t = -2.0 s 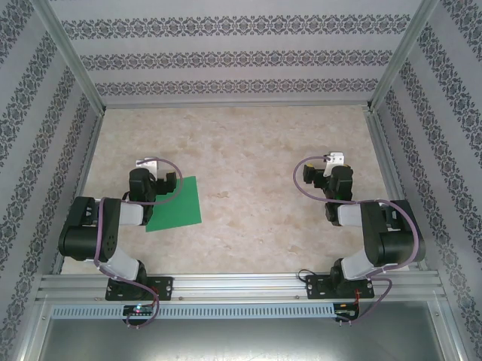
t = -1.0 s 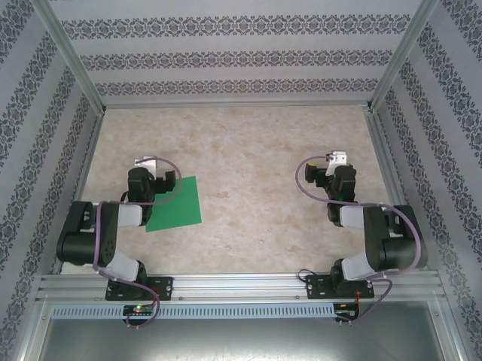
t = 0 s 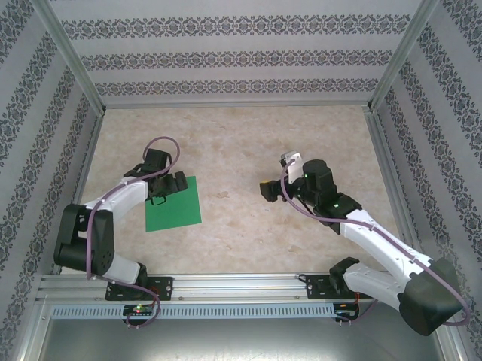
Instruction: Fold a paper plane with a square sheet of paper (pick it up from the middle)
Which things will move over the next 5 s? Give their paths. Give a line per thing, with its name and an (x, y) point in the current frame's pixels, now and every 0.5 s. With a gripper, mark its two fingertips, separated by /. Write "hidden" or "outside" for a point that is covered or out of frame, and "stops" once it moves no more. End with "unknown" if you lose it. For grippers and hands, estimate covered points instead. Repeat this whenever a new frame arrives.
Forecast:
green square paper sheet: (172, 203) (173, 203) (182, 203) (205, 205) (227, 213) stops
robot's left gripper: (156, 191)/(180, 184) (158, 195)/(182, 188) (168, 195)/(193, 191) (197, 196)/(222, 195) (214, 203)/(239, 199) (212, 197)/(239, 193) (177, 198)/(203, 197) (172, 216)/(197, 213) (170, 221)/(195, 217) stops
robot's right gripper: (262, 182)/(284, 171) (259, 187)/(282, 177) (265, 183)/(289, 175) (274, 179)/(298, 174) (276, 184)/(299, 180) (266, 193)/(289, 188) (244, 201)/(270, 199) (227, 202)/(253, 204) (221, 208)/(245, 211) (217, 206)/(241, 208) (220, 209)/(242, 211)

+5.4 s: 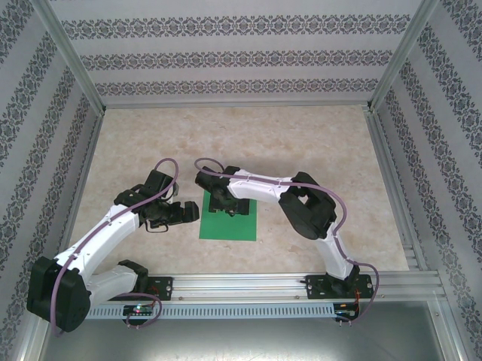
green square paper sheet: (229, 214) (229, 214) (229, 214) (230, 214) (230, 213) (230, 214) (230, 213) (228, 212) (227, 211) (224, 208) (217, 199)
robot's left gripper: (169, 220)/(195, 216) (169, 220)/(194, 216) (169, 220)/(194, 216) (169, 220)/(194, 216) (169, 220)/(194, 216) (169, 220)/(194, 216) (169, 220)/(194, 216) (169, 220)/(194, 217) (169, 221)/(194, 217) (169, 220)/(194, 216) (167, 208)/(192, 203)
robot's right gripper: (220, 209)/(242, 211) (219, 208)/(241, 209) (217, 208)/(238, 210) (218, 209)/(238, 210) (219, 208)/(239, 209) (220, 202)/(242, 204) (222, 208)/(243, 209) (221, 206)/(240, 208) (222, 205)/(238, 207) (221, 200)/(230, 201) (216, 188)/(222, 190)

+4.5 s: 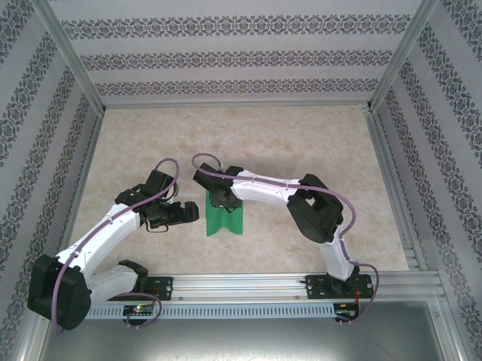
green square paper sheet: (224, 208) (217, 199) (229, 209) (237, 213) (242, 214) (245, 214) (248, 213) stops
robot's left gripper: (169, 220)/(194, 216) (166, 209)/(192, 204) (191, 203)/(211, 195) (218, 208)/(230, 204) (230, 212)/(236, 211) (234, 211)/(241, 210) (238, 210)/(245, 208) (240, 205)/(247, 203) (235, 203)/(243, 201) (234, 201)/(242, 200) (231, 202)/(240, 201)
robot's right gripper: (222, 200)/(230, 201) (215, 189)/(222, 190) (231, 201)/(238, 204) (239, 204)/(245, 207) (245, 205)/(252, 209) (249, 204)/(258, 208) (253, 206)/(263, 208) (257, 207)/(265, 209) stops

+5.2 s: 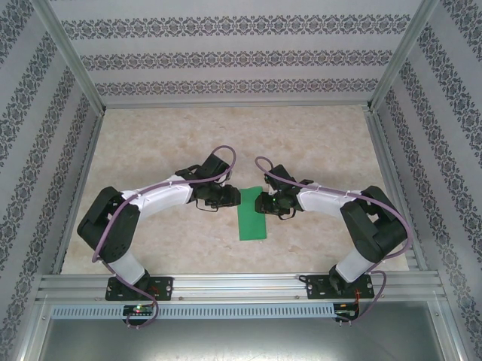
robot's left gripper: (229, 204)/(238, 202) (228, 204)/(237, 203) (227, 204)/(237, 202) (227, 204)/(237, 202) (228, 204)/(237, 203) (234, 205)/(239, 204) (240, 208)/(242, 208) stops
robot's right gripper: (258, 208)/(266, 209) (257, 209)/(266, 209) (257, 209)/(266, 209) (256, 209)/(266, 209) (256, 209)/(265, 209) (256, 209)/(265, 209) (256, 209)/(265, 209) (256, 209)/(265, 209) (255, 209)/(266, 209) (254, 198)/(265, 198) (253, 203)/(257, 204)

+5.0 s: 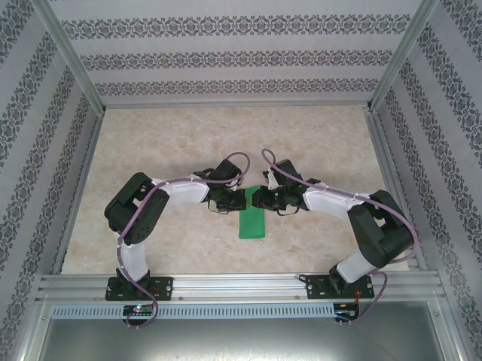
robot's right gripper: (253, 203)/(257, 204) (256, 205)/(260, 206) (258, 203)/(261, 204) (257, 199)/(260, 200) (261, 192)/(264, 193) (259, 191)/(261, 191) (265, 182)/(267, 183) (258, 182)/(260, 182) (258, 188)/(260, 188) (264, 181)/(266, 182) (255, 198)/(257, 198)

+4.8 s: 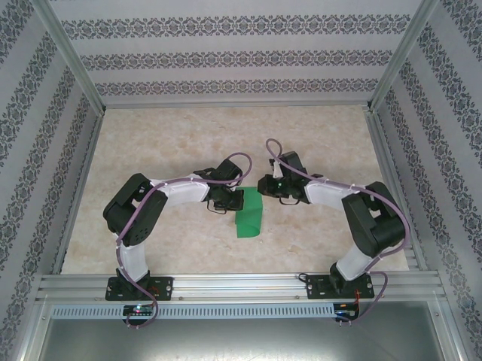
robot's right gripper: (259, 188)/(261, 188) (256, 206)/(259, 206) (260, 208)/(263, 209) (255, 213)/(257, 213) (261, 220)/(263, 220) (251, 216)/(253, 216) (256, 224)/(259, 224) (256, 222)/(259, 222) (251, 229)/(254, 229) (260, 238)/(262, 238) (248, 234)/(251, 234)

